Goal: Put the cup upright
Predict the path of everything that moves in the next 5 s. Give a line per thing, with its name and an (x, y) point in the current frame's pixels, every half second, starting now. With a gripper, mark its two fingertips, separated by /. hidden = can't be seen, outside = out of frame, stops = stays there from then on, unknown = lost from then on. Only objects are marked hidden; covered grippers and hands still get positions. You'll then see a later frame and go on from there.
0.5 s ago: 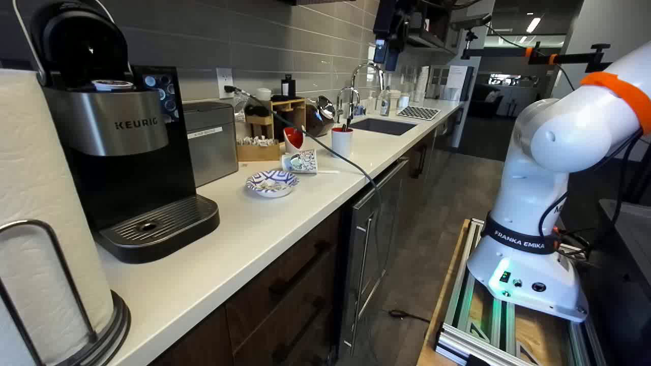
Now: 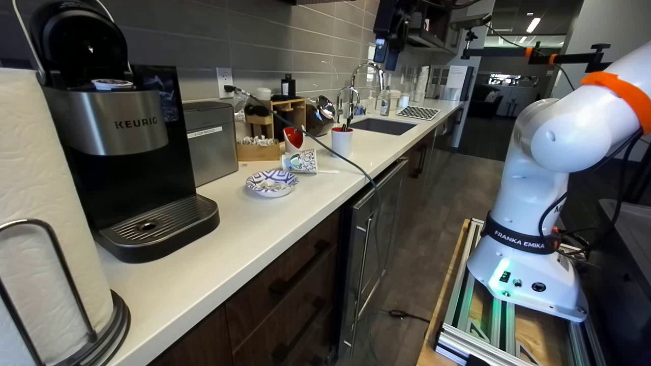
gripper: (389, 71)/(379, 65) (389, 71)/(379, 65) (389, 71)/(379, 65) (389, 71)/(379, 65) (389, 71)/(379, 65) (378, 97)/(356, 92) (359, 129)/(331, 126) (358, 130)/(330, 126) (342, 141)/(314, 129) (333, 141)/(309, 126) (336, 148)/(313, 134)

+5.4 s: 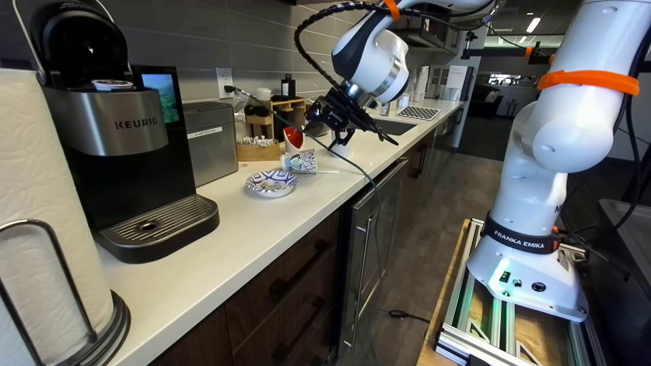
patterned paper cup: (300, 162) (300, 162) (300, 162) (299, 161) (302, 157) (313, 152) (319, 153) (310, 145) (310, 134) (312, 123) (304, 120)
gripper: (328, 149)/(305, 133) (320, 147)/(297, 132) (322, 156)/(299, 144) (311, 161)/(299, 155) (299, 152)/(298, 151) (307, 147)/(306, 147) (313, 153)/(312, 153) (308, 144)/(307, 144) (308, 138)/(308, 139) (317, 127)/(317, 128) (309, 119)/(310, 120)

